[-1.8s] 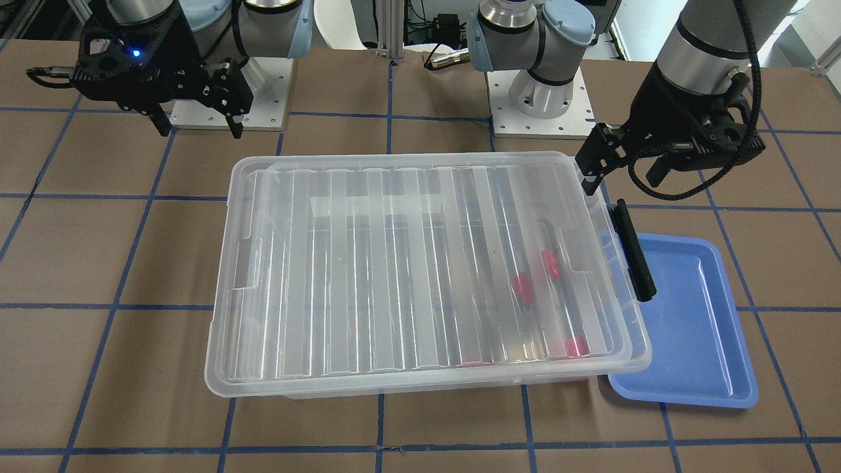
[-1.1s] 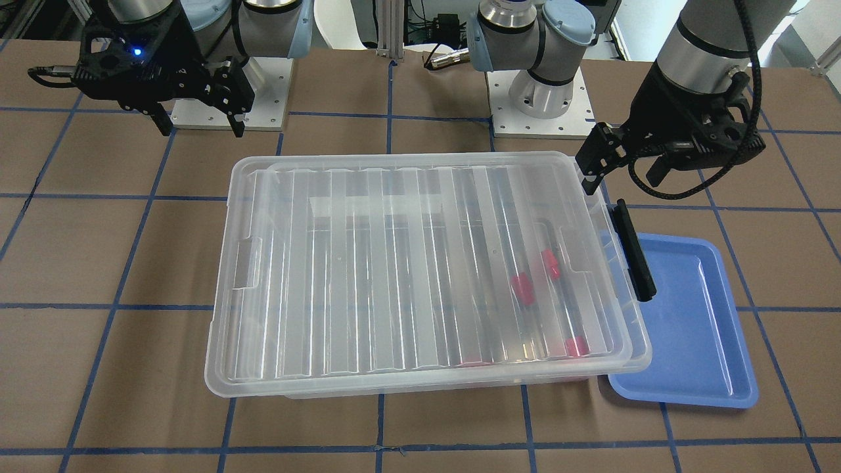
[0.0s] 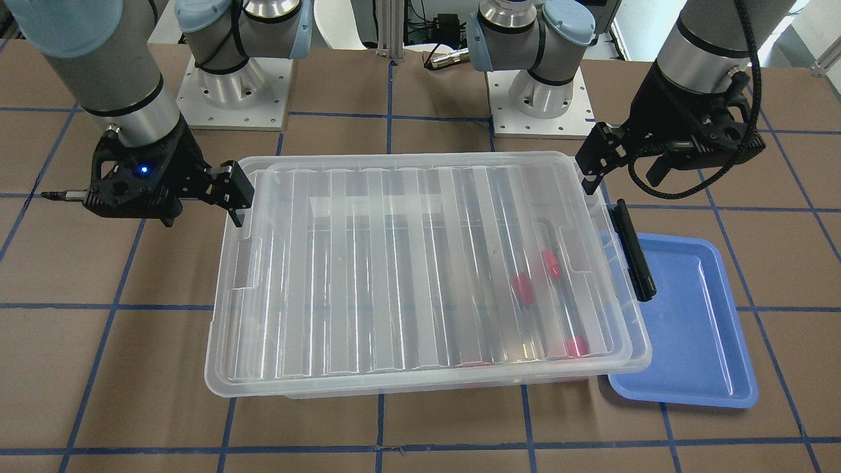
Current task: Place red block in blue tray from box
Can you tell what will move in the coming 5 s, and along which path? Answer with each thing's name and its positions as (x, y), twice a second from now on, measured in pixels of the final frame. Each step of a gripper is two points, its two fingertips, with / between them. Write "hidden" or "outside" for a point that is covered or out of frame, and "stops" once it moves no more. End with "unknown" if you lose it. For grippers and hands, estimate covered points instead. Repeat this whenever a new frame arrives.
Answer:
clear plastic box lid: (413, 267) (413, 267) (413, 267) (413, 267) (406, 267) (390, 267) (374, 267) (349, 267) (331, 266) (314, 266) (298, 265)
robot's left gripper: (647, 183)/(588, 191) (647, 183)/(588, 191) (647, 184)/(588, 191) (647, 184)/(588, 191) (646, 183)/(588, 190) (643, 183)/(585, 190) (642, 183)/(584, 190) (645, 186)/(586, 194) (644, 189)/(586, 196) (638, 194)/(581, 202) (596, 235)/(546, 240)
robot's right gripper: (238, 220)/(174, 219) (224, 247)/(163, 247) (233, 252)/(175, 253) (236, 259)/(179, 260) (234, 264)/(176, 266) (222, 265)/(163, 267) (198, 265)/(138, 265) (171, 265)/(111, 267) (139, 263)/(78, 267) (120, 261)/(57, 265) (118, 260)/(55, 265)

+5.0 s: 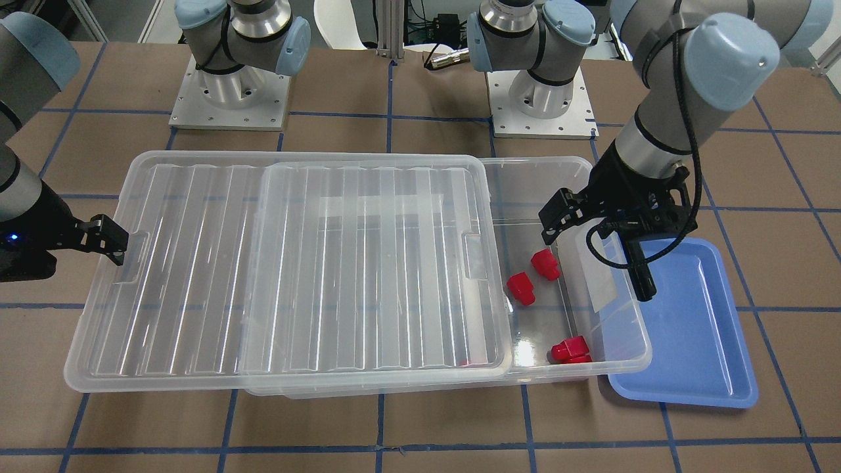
red block: (522, 288) (522, 288) (522, 288) (522, 288) (522, 288) (522, 288) (523, 289) (529, 290) (580, 281) (630, 273) (659, 279)
robot's left gripper: (598, 233)/(548, 238) (575, 257)/(530, 264) (561, 260)/(519, 269) (553, 267)/(513, 276) (546, 273)/(507, 282) (541, 276)/(503, 285) (535, 279)/(505, 286) (530, 284)/(514, 288) (552, 292)/(535, 294) (615, 272)/(597, 273) (703, 254)/(685, 254)
robot's right gripper: (118, 260)/(55, 265) (115, 254)/(50, 259) (115, 213)/(48, 215) (106, 141)/(35, 137) (93, 113)/(20, 107) (151, 119)/(83, 113) (178, 121)/(113, 109) (186, 120)/(120, 108) (194, 119)/(129, 109) (214, 120)/(149, 111) (210, 130)/(144, 123)

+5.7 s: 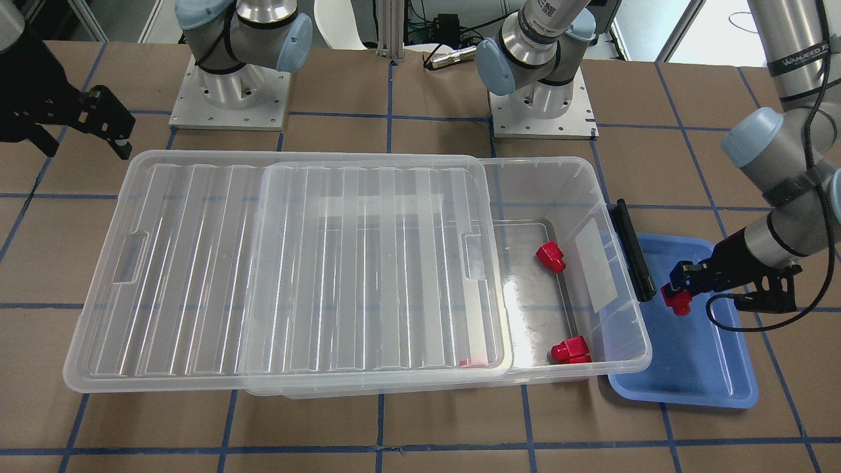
clear plastic box lid: (298, 265) (298, 265) (298, 265) (298, 265) (301, 266) (321, 266) (341, 267) (361, 268) (381, 267) (402, 267) (410, 267)
red block: (678, 300) (669, 304) (660, 308) stops
robot's left gripper: (682, 294)/(667, 293) (675, 301)/(659, 300) (743, 274)/(698, 272) (730, 209)/(674, 208) (669, 185)/(610, 186) (653, 170)/(594, 171) (644, 163)/(586, 164) stops
robot's right gripper: (126, 155)/(58, 152) (83, 187)/(14, 187) (61, 222)/outside (84, 241)/(25, 243) (100, 240)/(43, 243) (115, 241)/(58, 246) (136, 245)/(81, 248) (171, 248)/(117, 249) (202, 249)/(148, 248) (217, 251)/(163, 249) (217, 252)/(162, 250)

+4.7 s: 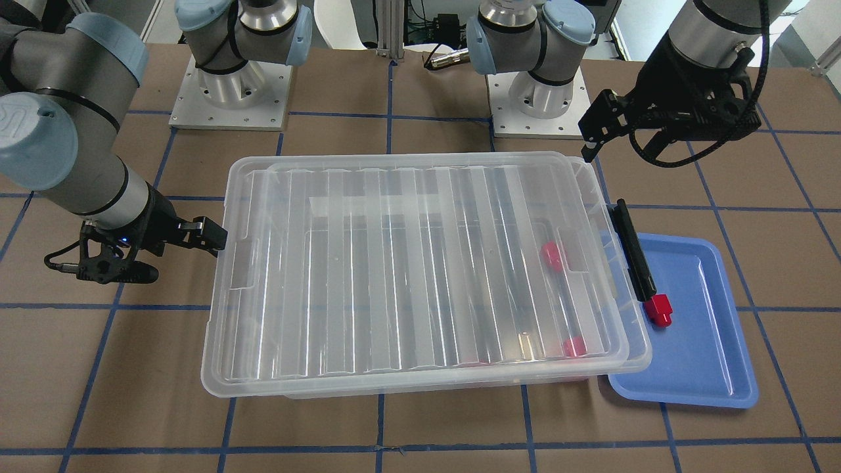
robot's left gripper: (644, 157)/(587, 158) (644, 158)/(587, 159) (644, 157)/(587, 159) (643, 158)/(587, 159) (642, 157)/(586, 158) (633, 154)/(576, 154) (614, 153)/(557, 154) (609, 155)/(552, 157) stops
robot's right gripper: (219, 251)/(165, 249) (210, 250)/(153, 248) (196, 195)/(133, 190) (224, 159)/(159, 156) (244, 154)/(178, 152) (228, 156)/(162, 153) (222, 154)/(156, 150) (224, 149)/(158, 145) stops

